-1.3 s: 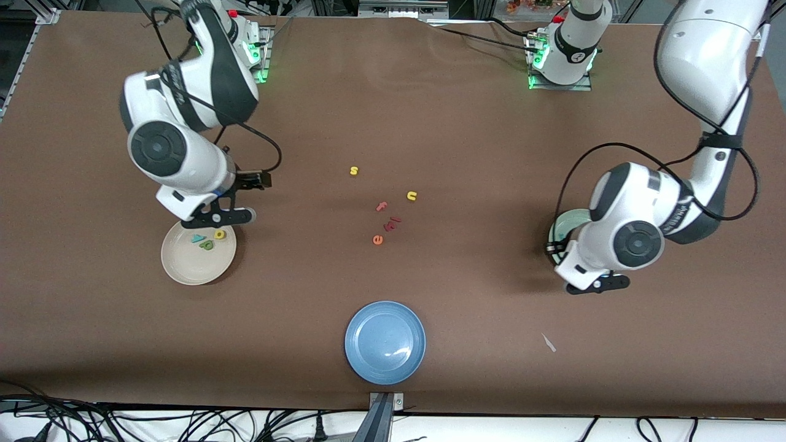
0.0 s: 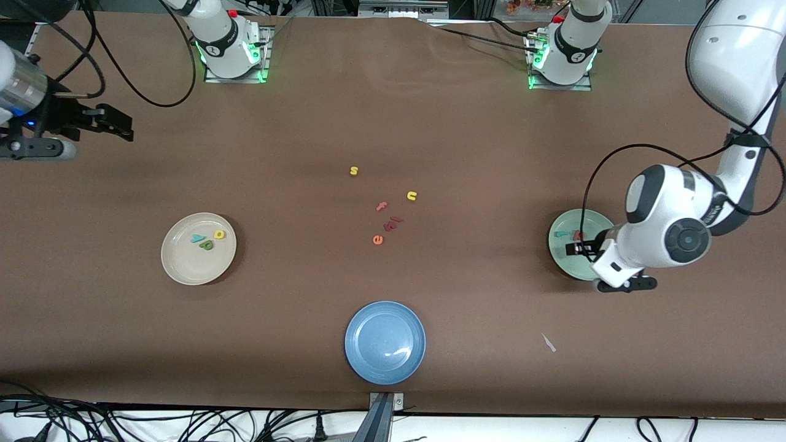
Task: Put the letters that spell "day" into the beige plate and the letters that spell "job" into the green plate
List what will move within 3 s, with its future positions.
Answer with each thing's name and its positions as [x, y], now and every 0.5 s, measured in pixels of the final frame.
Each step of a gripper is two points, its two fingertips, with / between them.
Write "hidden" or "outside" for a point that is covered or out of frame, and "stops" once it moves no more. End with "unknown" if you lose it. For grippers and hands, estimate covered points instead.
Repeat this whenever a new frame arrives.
robot's left gripper: [572, 250]/[598, 248] [608, 260]/[649, 255] [620, 253]/[664, 248] [637, 246]/[685, 244] [636, 245]/[683, 246] [643, 221]/[692, 226] unknown
robot's right gripper: [81, 137]/[130, 137] [76, 136]/[123, 137] [65, 136]/[114, 136] [64, 138]/[112, 138] [68, 145]/[116, 145] [68, 145]/[116, 145] unknown

